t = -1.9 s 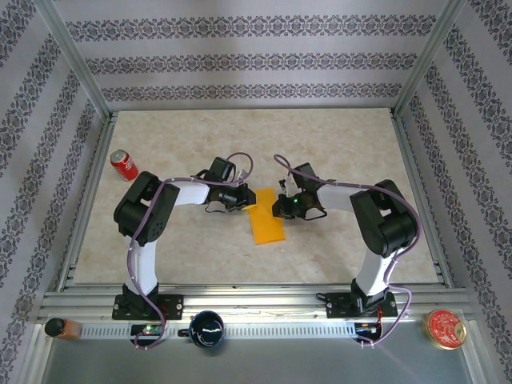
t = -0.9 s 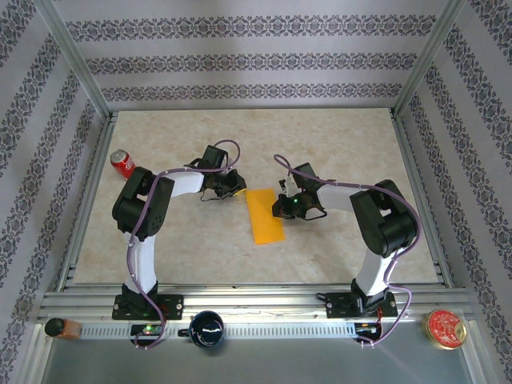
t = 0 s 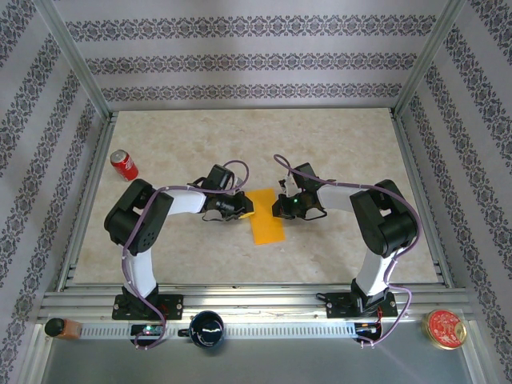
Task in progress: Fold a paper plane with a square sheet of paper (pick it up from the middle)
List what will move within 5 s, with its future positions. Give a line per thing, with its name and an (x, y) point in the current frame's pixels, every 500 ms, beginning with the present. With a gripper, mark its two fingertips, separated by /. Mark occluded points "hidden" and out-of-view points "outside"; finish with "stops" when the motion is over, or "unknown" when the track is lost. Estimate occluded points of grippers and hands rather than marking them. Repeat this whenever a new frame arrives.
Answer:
robot's left gripper: (252, 213)/(254, 212) (250, 212)/(253, 211) (254, 218)/(256, 217) (255, 216)/(257, 215) (254, 222)/(256, 221) (256, 224)/(260, 222) (255, 225)/(259, 223) (258, 196)/(261, 195) stops
robot's right gripper: (274, 215)/(274, 216) (274, 215)/(274, 216) (274, 215)/(274, 215) (274, 215)/(274, 216) (274, 215)/(274, 216) (274, 215)/(274, 216) (275, 215)/(275, 216) (289, 205)/(294, 207) (283, 229)/(290, 233) (281, 236)/(290, 241) (279, 237)/(287, 242)

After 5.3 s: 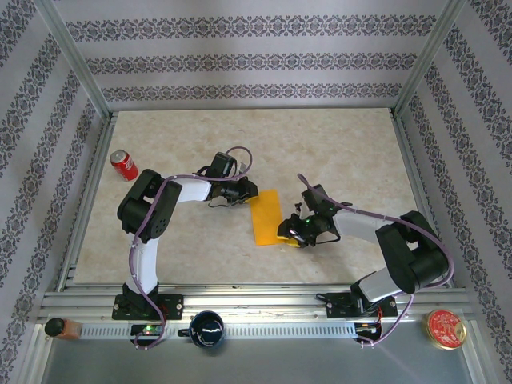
robot's right gripper: (278, 237)/(285, 242) (277, 233)/(285, 238) (279, 238)/(286, 243) (273, 229)/(279, 234) (269, 239)/(275, 244) (266, 240)/(272, 247) (266, 237)/(271, 245) (272, 237)/(277, 245) (267, 238)/(273, 245) stops

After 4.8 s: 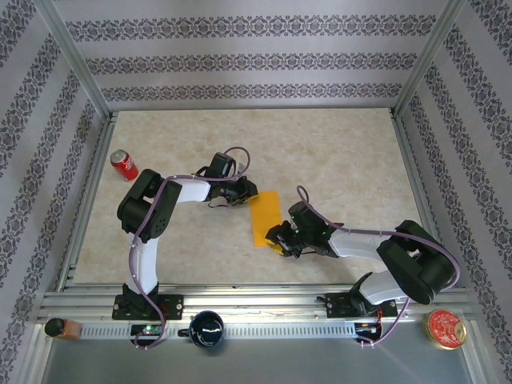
robot's left gripper: (255, 196)/(258, 195) (255, 196)/(258, 194) (256, 196)/(258, 194) (256, 196)/(258, 194) (256, 196)/(258, 194) (256, 196)/(258, 194) (259, 195)/(261, 193) (258, 188)/(265, 185) (248, 186)/(258, 185) (267, 222)/(279, 233) (271, 226)/(281, 239)
robot's right gripper: (266, 240)/(272, 246) (263, 236)/(269, 242) (263, 239)/(269, 246) (263, 241)/(269, 248) (267, 229)/(273, 236) (273, 220)/(279, 227) (271, 210)/(277, 215) (275, 213)/(277, 215) (274, 209)/(275, 211) stops

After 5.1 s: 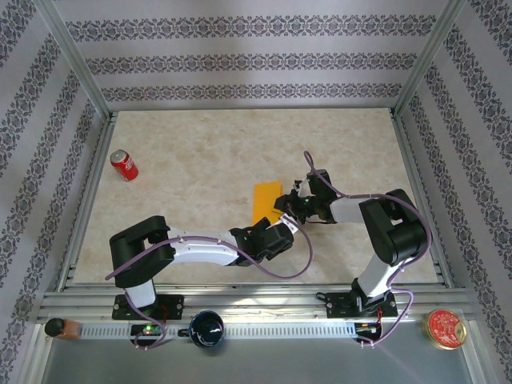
robot's left gripper: (269, 225)/(280, 239) (269, 224)/(277, 233) (272, 228)/(274, 230) (271, 223)/(271, 223) (268, 224)/(268, 224) (267, 220)/(274, 226) (265, 220)/(276, 233) (267, 223)/(271, 228) (272, 226)/(272, 227) (272, 219)/(273, 219) (276, 221)/(277, 222)
robot's right gripper: (272, 208)/(274, 211) (272, 208)/(274, 211) (272, 207)/(274, 211) (273, 205)/(276, 209) (273, 204)/(276, 209) (273, 207)/(274, 208) (273, 207)/(274, 208) (273, 207)/(274, 208) (276, 204)/(279, 208) (290, 210)/(293, 213) (283, 225)/(284, 226)

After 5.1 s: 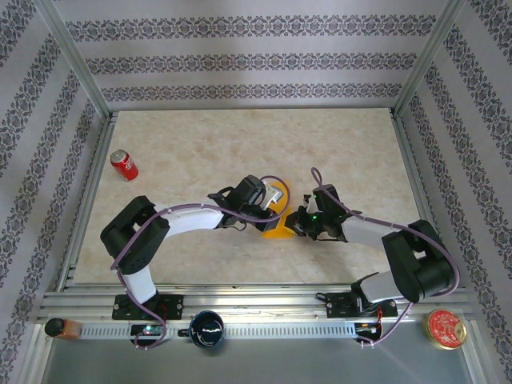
robot's right gripper: (284, 225)/(284, 225) (289, 211)/(294, 218) (284, 206)/(287, 212) (284, 209)/(286, 211) (285, 210)/(285, 211) (285, 208)/(288, 213) (285, 228)/(286, 228) (289, 232)/(290, 232) stops

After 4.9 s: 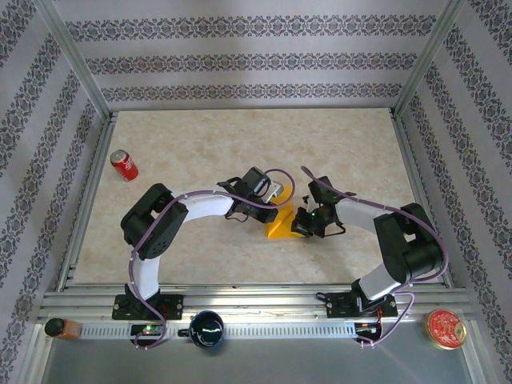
robot's right gripper: (292, 232)/(293, 232) (292, 232)/(293, 232) (292, 232)/(292, 232) (292, 232)/(292, 232) (292, 232)/(292, 232) (292, 232)/(292, 232) (292, 232)/(292, 232) (291, 229)/(292, 230) (283, 219)/(283, 220) (277, 216)/(278, 216) (279, 219)/(279, 220)

